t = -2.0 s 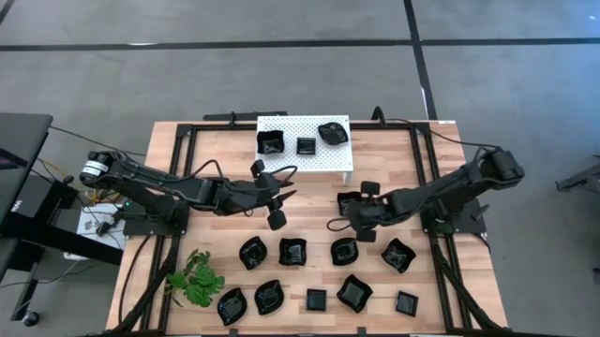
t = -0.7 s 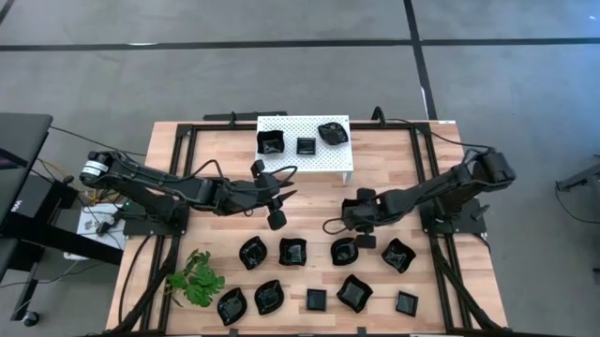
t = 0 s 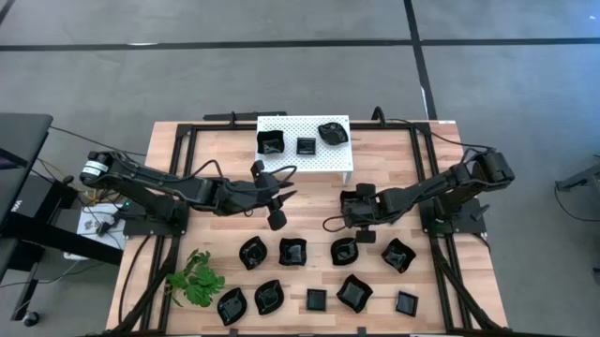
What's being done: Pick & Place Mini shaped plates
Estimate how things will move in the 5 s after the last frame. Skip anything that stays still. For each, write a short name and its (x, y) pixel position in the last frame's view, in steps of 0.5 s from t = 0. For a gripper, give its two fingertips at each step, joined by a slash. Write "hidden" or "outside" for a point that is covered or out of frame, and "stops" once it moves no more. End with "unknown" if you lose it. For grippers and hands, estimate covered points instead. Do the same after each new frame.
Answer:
black wavy square dish: (352, 202) (329, 222) (313, 225) (311, 226) (308, 225) (306, 225) (304, 225) (293, 196) (279, 161) (272, 138) (270, 137)
robot's left gripper: (294, 184)/(297, 191) (297, 218)/(296, 225) (302, 235)/(301, 242) (305, 230)/(303, 236) (303, 232)/(303, 235) (302, 234)/(302, 235) (301, 235)/(301, 235) (309, 216)/(309, 217) (280, 151)/(280, 151) (276, 149)/(276, 149) (274, 148)/(274, 149)
robot's right gripper: (354, 214)/(354, 213) (336, 232)/(336, 232) (321, 237)/(321, 237) (320, 235)/(320, 235) (319, 232)/(319, 232) (316, 231)/(315, 229) (318, 233)/(315, 227) (351, 217)/(349, 210) (349, 204)/(348, 197) stops

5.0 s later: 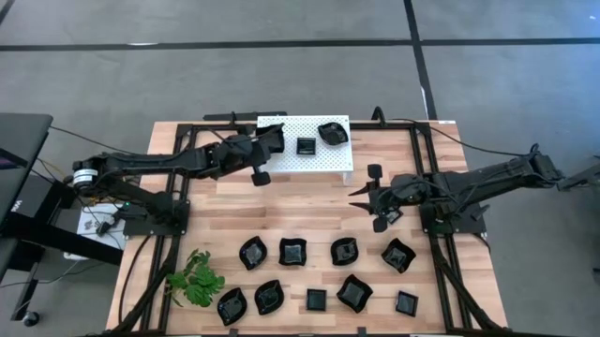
black wavy square dish: (292, 252) (292, 252) (292, 252) (292, 252) (292, 252) (292, 252) (294, 250) (299, 230) (283, 161) (272, 139) (269, 137)
robot's left gripper: (274, 148)/(274, 149) (273, 148)/(274, 151) (288, 171)/(289, 177) (290, 243)/(290, 249) (289, 262)/(289, 268) (290, 263)/(290, 268) (290, 263)/(290, 264) (299, 247)/(299, 247) (283, 173)/(284, 173) (268, 149)/(268, 149) (268, 149)/(268, 149)
robot's right gripper: (349, 202)/(349, 195) (349, 203)/(349, 196) (344, 207)/(343, 201) (338, 212)/(337, 206) stops

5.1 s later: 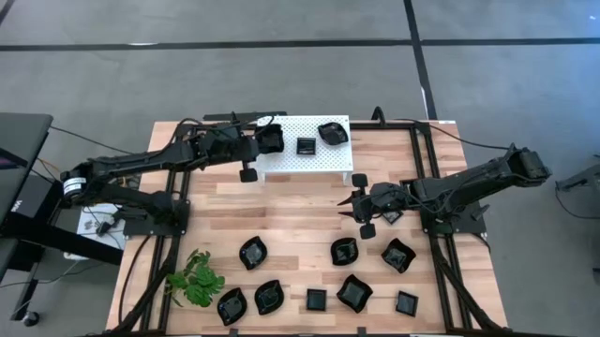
robot's left gripper: (267, 148)/(267, 149) (267, 145)/(268, 150) (273, 149)/(274, 153) (279, 156)/(279, 157) (288, 200)/(288, 204) (288, 208)/(288, 212) stops
robot's right gripper: (338, 212)/(337, 205) (338, 212)/(337, 205) (338, 212)/(337, 205) (338, 212)/(337, 205) (337, 214)/(336, 207) (347, 248)/(344, 238) (352, 264)/(347, 254) (361, 261)/(357, 252) (357, 256)/(353, 250) (354, 256)/(351, 250) (353, 260)/(349, 254)

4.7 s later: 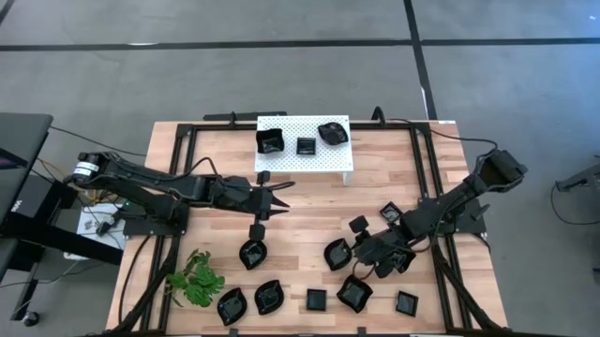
black leaf-shaped dish: (337, 254) (338, 254) (335, 251) (327, 229) (324, 185) (333, 140) (332, 133) stops
robot's right gripper: (354, 256)/(350, 251) (352, 260)/(348, 255) (345, 257)/(343, 254) (329, 243)/(329, 242) (321, 200)/(321, 200) (333, 146)/(333, 146) (334, 134)/(334, 134) (328, 141)/(328, 141) (328, 141)/(328, 140) (324, 144)/(327, 138) (339, 181)/(340, 173)

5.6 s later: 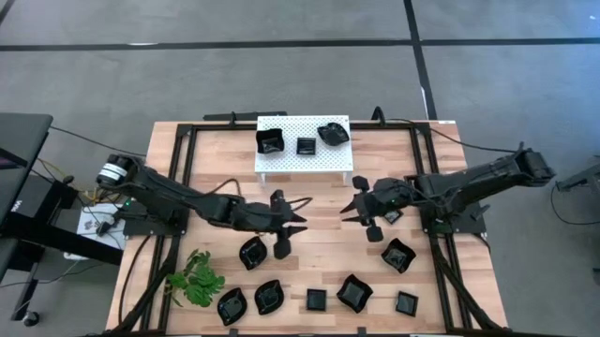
black leaf-shaped dish: (253, 253) (253, 253) (253, 253) (253, 253) (253, 253) (257, 250) (289, 244) (313, 235) (314, 229) (314, 229) (322, 214)
robot's left gripper: (306, 222)/(307, 228) (269, 241)/(272, 246) (268, 253)/(271, 257) (267, 253)/(270, 258) (260, 257)/(263, 262) (258, 260)/(258, 260) (285, 258)/(285, 258) (306, 244)/(306, 244) (308, 241)/(308, 241) (308, 239)/(308, 240) (311, 230)/(310, 234)
robot's right gripper: (342, 220)/(340, 213) (342, 220)/(341, 213) (342, 220)/(341, 213) (342, 220)/(341, 213) (342, 220)/(340, 213) (342, 220)/(340, 213) (339, 227)/(336, 220) (326, 241)/(323, 234) (318, 244)/(315, 237) (318, 240)/(318, 240) (318, 234)/(318, 234)

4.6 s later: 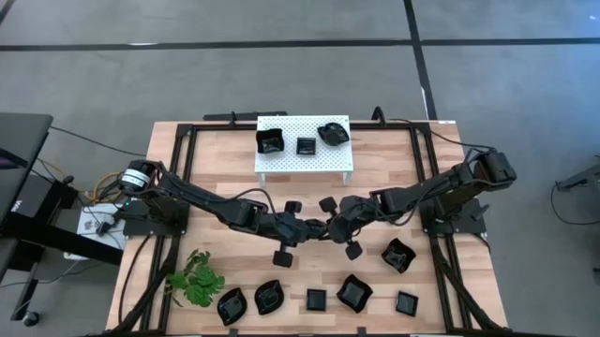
black leaf-shaped dish: (314, 229) (324, 211) (334, 192) (341, 147) (337, 136) stops
robot's left gripper: (309, 238)/(309, 238) (311, 228)/(310, 233) (311, 225)/(311, 230) (311, 217)/(312, 221) (313, 206)/(313, 211) stops
robot's right gripper: (318, 239)/(317, 238) (319, 234)/(319, 233) (332, 228)/(332, 228) (337, 160)/(337, 160) (332, 147)/(332, 147) (334, 143)/(334, 141) (334, 145)/(335, 139) (334, 147)/(334, 141) (345, 193)/(344, 186) (380, 214)/(382, 208) (386, 218)/(389, 214)

